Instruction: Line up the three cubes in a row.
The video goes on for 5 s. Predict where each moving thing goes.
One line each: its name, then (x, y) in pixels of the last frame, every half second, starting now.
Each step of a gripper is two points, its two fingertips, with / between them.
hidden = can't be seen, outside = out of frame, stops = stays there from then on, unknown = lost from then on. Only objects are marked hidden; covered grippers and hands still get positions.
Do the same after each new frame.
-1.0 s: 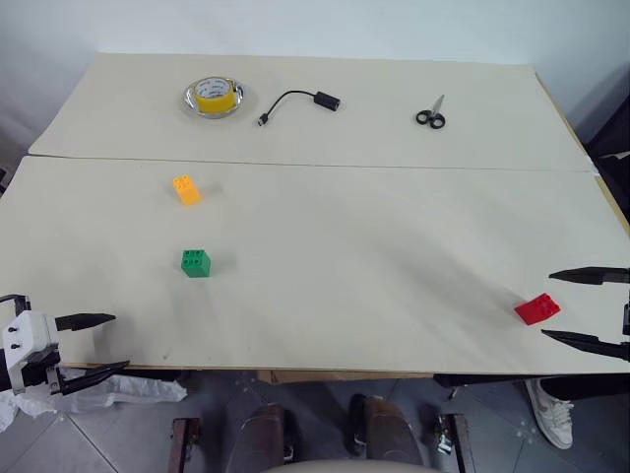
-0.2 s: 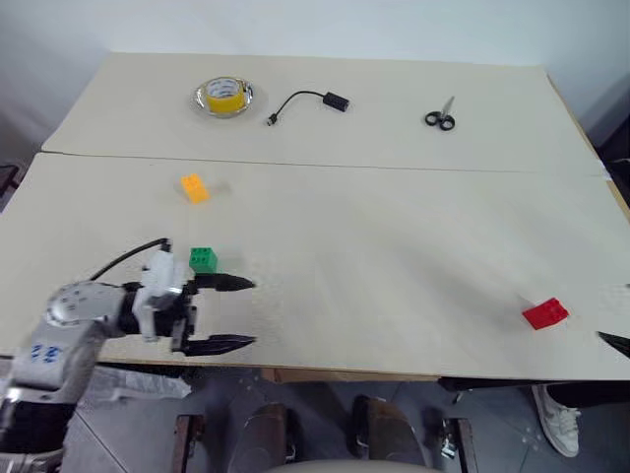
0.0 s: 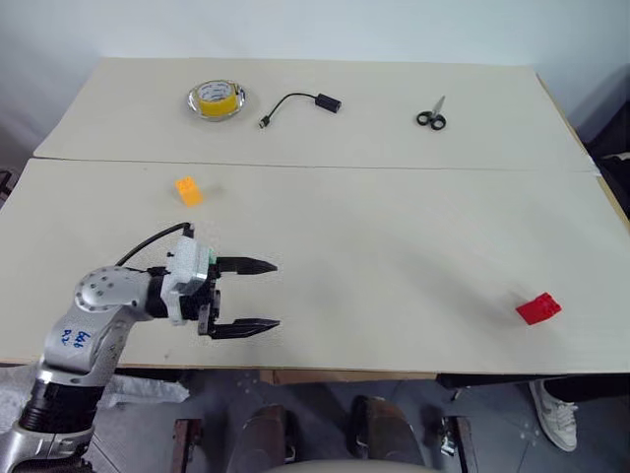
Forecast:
red cube: (538, 308) (535, 306) (537, 306) (537, 306) (417, 270) (356, 273) (351, 286) (350, 289) (350, 289) (356, 288) (356, 288)
left gripper: (278, 268)/(281, 322) (303, 291)/(308, 348) (316, 298)/(321, 357) (311, 298)/(318, 355) (266, 303)/(281, 352) (252, 305)/(269, 351) (250, 303)/(268, 348) (211, 302)/(236, 340) (147, 302)/(183, 329) (100, 303)/(147, 314) (181, 247)/(223, 252)
right gripper: outside (604, 294)/(595, 344) (548, 278)/(559, 326) (522, 296)/(534, 321) (411, 260)/(413, 287) (355, 265)/(356, 287) (350, 277)/(354, 298) (372, 259)/(375, 297) (413, 234)/(411, 286) (413, 240)/(404, 291) (400, 244)/(393, 296)

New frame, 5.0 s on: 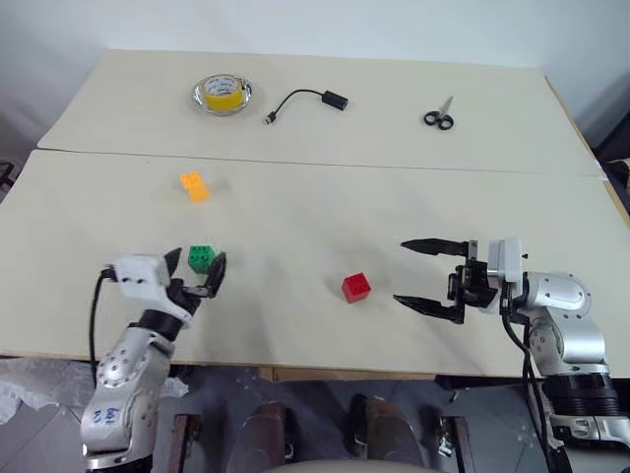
green cube: (202, 260) (210, 258) (247, 252) (281, 282) (280, 286) (280, 289) (281, 289) stops
left gripper: (181, 247)/(223, 252) (197, 253)/(227, 255) (252, 237)/(258, 265) (273, 257)/(277, 288) (254, 246)/(262, 283) (235, 235)/(246, 278) (179, 216)/(210, 240) (154, 190)/(194, 196) (173, 185)/(211, 189) (191, 180)/(226, 181) (188, 183)/(214, 184)
right gripper: (400, 244)/(393, 296) (399, 245)/(391, 297) (434, 253)/(423, 305) (445, 256)/(431, 306) (443, 251)/(427, 300) (442, 246)/(423, 294) (417, 231)/(399, 280) (395, 221)/(380, 272) (394, 223)/(379, 274) (394, 227)/(378, 276) (393, 231)/(377, 280)

